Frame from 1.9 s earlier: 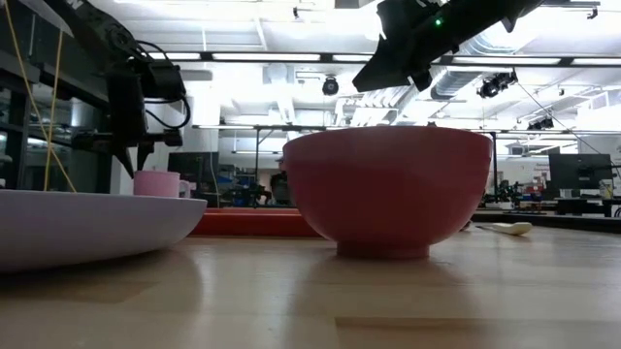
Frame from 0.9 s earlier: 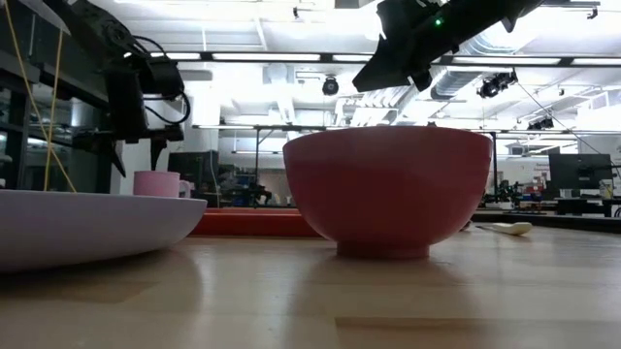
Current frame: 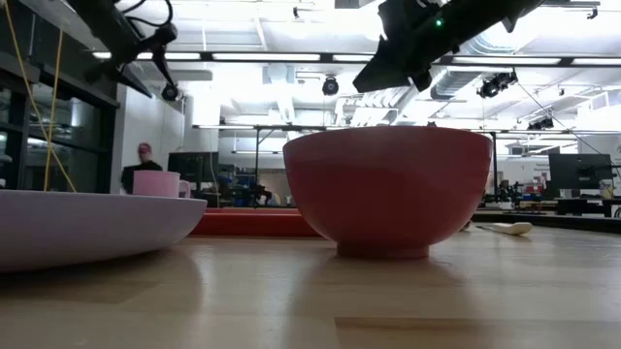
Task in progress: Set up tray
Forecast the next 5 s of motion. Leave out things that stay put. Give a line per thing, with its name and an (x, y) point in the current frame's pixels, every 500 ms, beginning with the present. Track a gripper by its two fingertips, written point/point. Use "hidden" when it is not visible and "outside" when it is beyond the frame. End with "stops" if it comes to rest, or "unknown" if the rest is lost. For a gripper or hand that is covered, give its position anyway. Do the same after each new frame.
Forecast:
robot's left gripper: (151, 96)/(174, 84) (140, 93)/(164, 80) (143, 82)/(164, 65) (147, 64)/(164, 41) (150, 61)/(166, 37) (176, 45)/(187, 17) (227, 42)/(238, 11) (210, 48)/(223, 14) (149, 88)/(167, 54) (87, 124)/(108, 102) (50, 143)/(72, 131)
robot's right gripper: (353, 85)/(356, 88) (385, 80)/(388, 82) (423, 57)/(425, 60) (446, 55)/(448, 58) (454, 63)/(456, 68) (460, 77)/(462, 82) (460, 80)/(462, 86) (457, 93)/(459, 99) (454, 97)/(455, 103) stops

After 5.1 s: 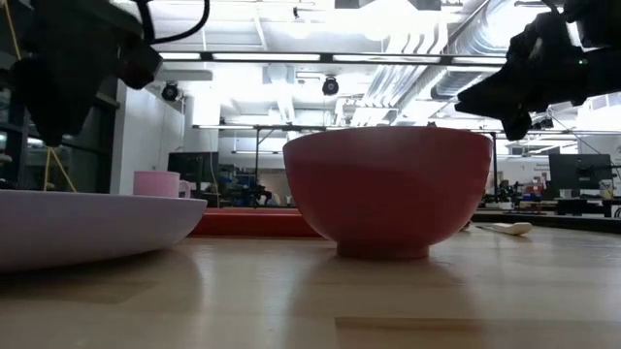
lavender plate: (29, 229) (29, 229) (29, 229) (29, 227) (28, 222) (27, 205) (27, 171) (40, 226) (48, 225) (57, 189) (82, 133)
robot's left gripper: (50, 145)/(71, 131) (21, 143)/(39, 131) outside/(3, 164) outside outside outside outside outside (3, 183)/(3, 183) (1, 132)/(1, 132) (14, 108)/(14, 108)
robot's right gripper: (458, 97)/(457, 104) (460, 91)/(458, 98) (462, 86)/(459, 93) (464, 82)/(460, 90) stops

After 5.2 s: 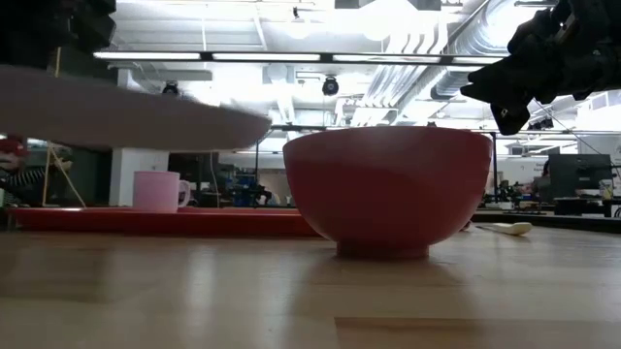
lavender plate: (92, 111) (124, 99) (159, 92) (183, 95) (186, 104) (204, 127) (220, 155) (214, 186) (208, 188) (202, 190) (198, 195)
robot's left gripper: (32, 100)/(32, 100) (49, 91)/(49, 91) (74, 91)/(74, 91) (106, 90)/(107, 90) (101, 100)/(101, 100) (115, 119)/(116, 119) (145, 138)/(146, 138) (133, 165)/(133, 165) (115, 164)/(115, 164) (122, 176)/(122, 176) (118, 181)/(120, 181)

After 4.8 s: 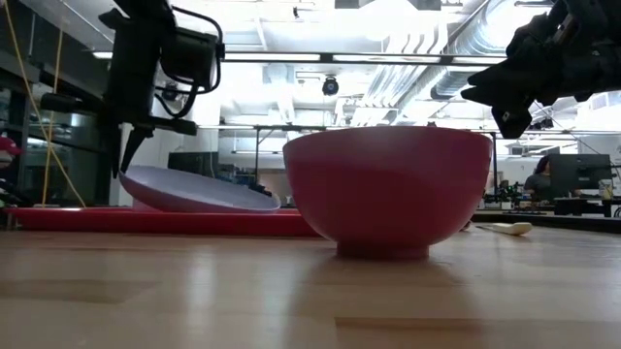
lavender plate: (199, 192) (193, 199) (187, 204) stops
robot's left gripper: (119, 177)/(122, 177) (115, 181)/(122, 182) (110, 181)/(128, 183) (178, 129)/(196, 127) (276, 32)/(284, 23) (290, 41)/(299, 32) (295, 62)/(304, 53) (297, 62)/(307, 53) (292, 89)/(303, 81) (294, 99)/(306, 92) (294, 99)/(306, 92)
robot's right gripper: (466, 84)/(463, 93) (466, 84)/(463, 93) (466, 84)/(463, 93) (466, 84)/(463, 93) (465, 86)/(462, 94) (467, 87)/(464, 95) (471, 87)/(467, 96) (473, 89)/(469, 98) (483, 95)/(477, 103) (485, 98)/(479, 106) (489, 96)/(482, 104)

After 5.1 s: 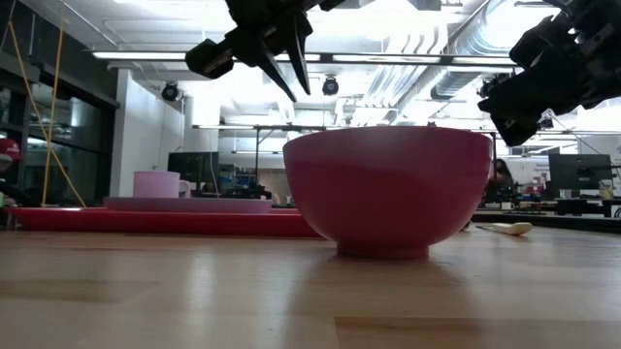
pink bowl: (387, 189) (387, 189) (387, 189) (387, 189) (387, 189) (387, 189) (386, 185) (383, 167) (379, 148) (335, 81) (298, 36)
robot's left gripper: (292, 100)/(307, 92) (299, 97)/(339, 67) (278, 142)/(326, 117) (273, 171)/(324, 150) (273, 192)/(326, 174) (284, 190)/(335, 170) (267, 193)/(311, 180) (283, 188)/(295, 185) (292, 181)/(293, 181) (250, 92)/(251, 92) (238, 55)/(239, 55)
robot's right gripper: (489, 96)/(482, 104) (489, 96)/(482, 104) (491, 102)/(484, 110) (492, 105)/(485, 113) stops

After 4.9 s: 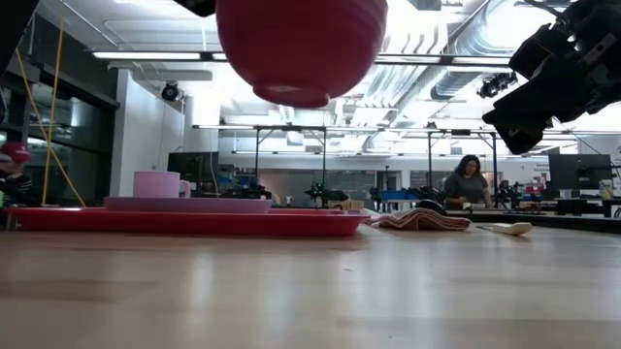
pink bowl: (301, 35) (295, 55) (292, 90) (249, 109) (204, 126) (193, 154) (192, 170) (192, 184) stops
robot's left gripper: (239, 54)/(239, 54) (248, 69)/(248, 69) (258, 94)/(258, 94) (218, 107)/(218, 107) (172, 121)/(172, 121) (171, 151)/(171, 151) (166, 166)/(167, 166) (164, 180)/(164, 180) (162, 180)/(165, 180) (160, 180)/(164, 180) (157, 180)/(167, 180)
robot's right gripper: (494, 109)/(487, 117) (494, 109)/(487, 117) (494, 109)/(487, 117) (490, 110)/(484, 118) (484, 112)/(480, 120) (484, 112)/(479, 120) (478, 116)/(475, 123) stops

